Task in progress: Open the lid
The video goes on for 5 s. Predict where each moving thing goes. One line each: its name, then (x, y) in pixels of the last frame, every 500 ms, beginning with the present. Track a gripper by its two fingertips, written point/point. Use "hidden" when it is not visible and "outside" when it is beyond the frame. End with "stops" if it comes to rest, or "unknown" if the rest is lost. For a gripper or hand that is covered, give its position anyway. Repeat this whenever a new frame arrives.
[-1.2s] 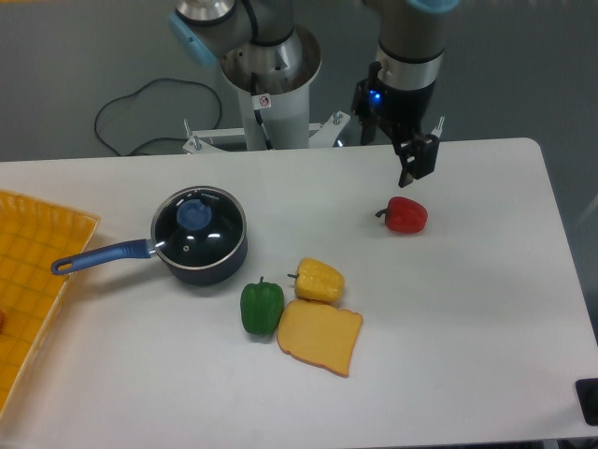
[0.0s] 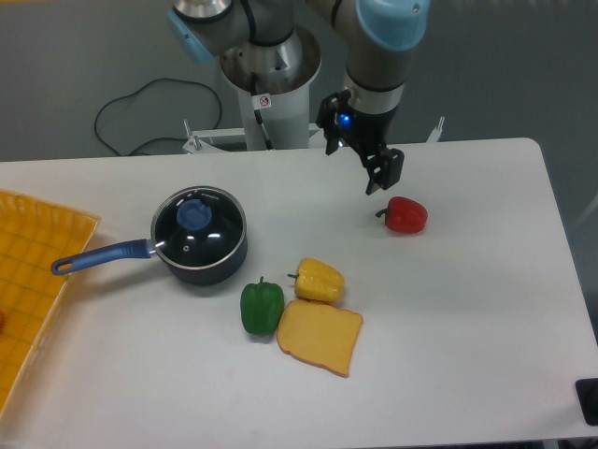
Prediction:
gripper: (370, 190)/(332, 154) (340, 199)/(301, 165) (296, 211)/(253, 181) (267, 222)/(225, 197) (241, 221)/(200, 197) (228, 223)/(189, 199) (221, 227)/(183, 204) (217, 227)/(180, 204) (213, 227)/(176, 204) (211, 228)/(179, 208) (206, 227)/(185, 214)

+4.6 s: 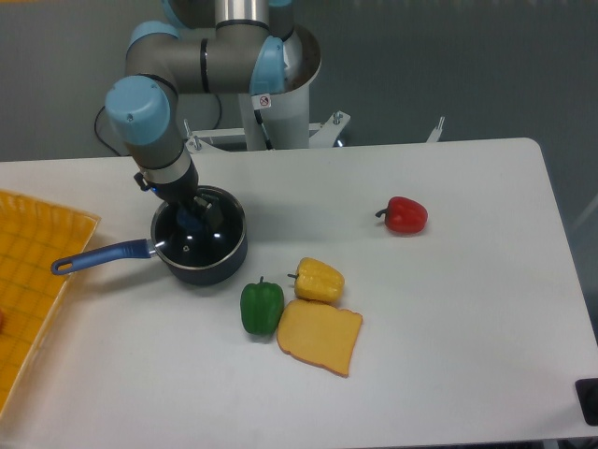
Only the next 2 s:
gripper: (210, 228)/(179, 209) (206, 227)/(186, 215) (206, 228)/(187, 216) (212, 229)/(193, 215) (217, 235)/(199, 219)

